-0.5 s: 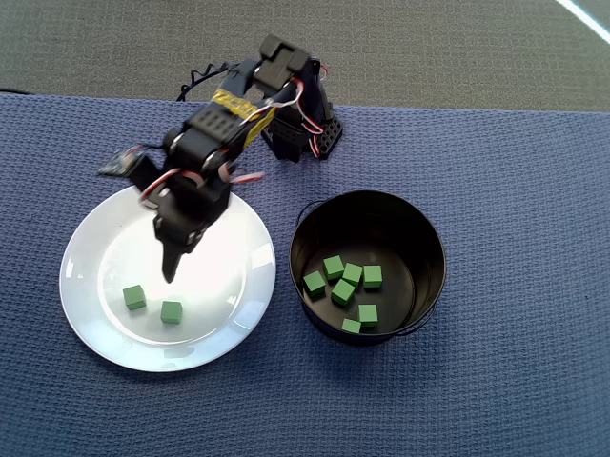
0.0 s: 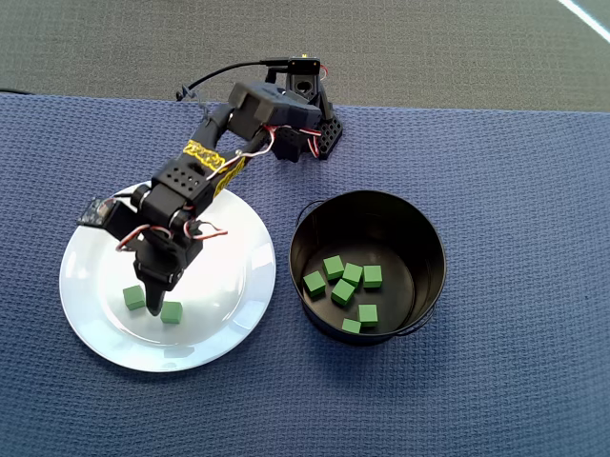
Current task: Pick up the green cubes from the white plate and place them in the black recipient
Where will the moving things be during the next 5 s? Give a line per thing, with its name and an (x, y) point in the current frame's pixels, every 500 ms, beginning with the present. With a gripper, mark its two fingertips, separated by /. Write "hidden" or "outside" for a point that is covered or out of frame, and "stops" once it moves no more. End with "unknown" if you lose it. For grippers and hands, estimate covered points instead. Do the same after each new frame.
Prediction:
green cube: (172, 312) (172, 312) (172, 312) (171, 310) (170, 308) (245, 283) (320, 258) (369, 267) (400, 300) stops
gripper: (175, 280)/(162, 305) (184, 301)/(178, 327) (187, 302)/(182, 326) (179, 302)/(176, 316) (171, 300)/(170, 304) (171, 262)/(169, 265) (300, 239)/(299, 242) (367, 243)/(375, 266) (211, 234)/(195, 250) (144, 263)/(134, 286) (131, 286)/(139, 309)

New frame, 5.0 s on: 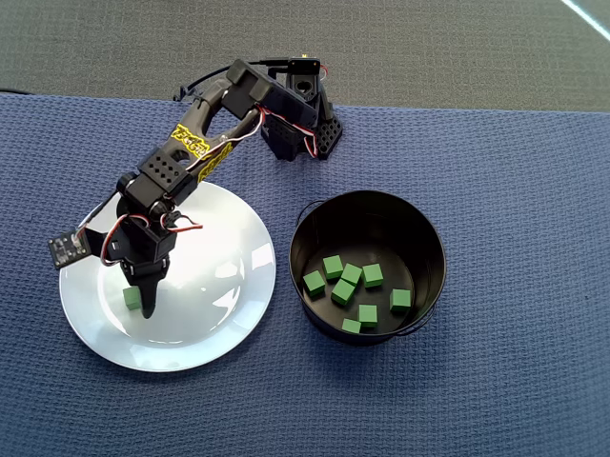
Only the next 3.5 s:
green cube: (134, 297) (131, 291) (128, 285) (226, 263) (324, 241) (328, 282) stops
gripper: (131, 286)/(139, 309) (123, 287)/(131, 306) (121, 284)/(121, 287) (174, 232)/(172, 234) (338, 238)/(338, 241) (322, 238)/(326, 257) (276, 182)/(276, 182) (270, 188)/(270, 188)

